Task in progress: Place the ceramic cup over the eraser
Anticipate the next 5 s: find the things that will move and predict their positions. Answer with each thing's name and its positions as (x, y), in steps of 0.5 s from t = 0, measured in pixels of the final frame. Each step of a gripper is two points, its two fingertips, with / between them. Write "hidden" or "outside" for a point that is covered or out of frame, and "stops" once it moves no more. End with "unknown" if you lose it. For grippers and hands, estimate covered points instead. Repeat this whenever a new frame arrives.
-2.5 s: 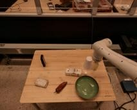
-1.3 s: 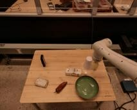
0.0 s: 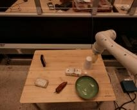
robot's right gripper: (93, 50)/(93, 63) (95, 49)/(94, 62) (95, 52)/(94, 64) (94, 54)/(94, 66) (90, 56)/(90, 67) (87, 58)/(88, 66) (87, 58)/(88, 66) (87, 57)/(88, 66) (87, 57)/(88, 66) (87, 58)/(88, 65) (88, 61)/(88, 62)

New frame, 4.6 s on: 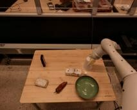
white ceramic cup: (88, 63) (88, 63) (88, 63) (88, 62) (89, 60) (89, 59) (87, 58) (86, 58) (86, 58) (86, 58) (77, 56)
robot's right gripper: (87, 59)/(88, 65) (88, 61)/(88, 62) (88, 61)/(88, 62) (88, 61)/(88, 62) (88, 61)/(88, 62) (88, 58)/(88, 58) (86, 55)/(86, 56) (86, 55)/(86, 56) (86, 55)/(86, 56) (86, 55)/(86, 56) (77, 54)/(77, 54)

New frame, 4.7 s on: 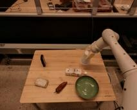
white ceramic cup: (86, 58) (71, 55) (72, 56) (70, 53) (65, 53) (60, 53) (53, 52) (46, 51) (41, 52) (39, 51) (41, 49)
robot's right gripper: (86, 55)/(86, 56) (71, 53)/(71, 54) (71, 53)/(71, 54) (69, 50)/(69, 51) (64, 48)/(64, 49) (62, 49)/(62, 50) (49, 50)/(48, 51) (44, 46)/(44, 47) (40, 49)/(40, 50) (38, 47)/(37, 48) (40, 46)/(40, 47)

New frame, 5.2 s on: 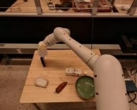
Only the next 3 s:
white ceramic cup: (42, 49) (43, 50) (43, 53) (43, 57) (43, 58) stops
robot's right gripper: (41, 46)/(41, 47) (42, 47)/(42, 47) (42, 48)/(42, 49) (42, 54)/(41, 56) (42, 54)/(41, 55) (42, 54)/(41, 55) (42, 53)/(41, 57)

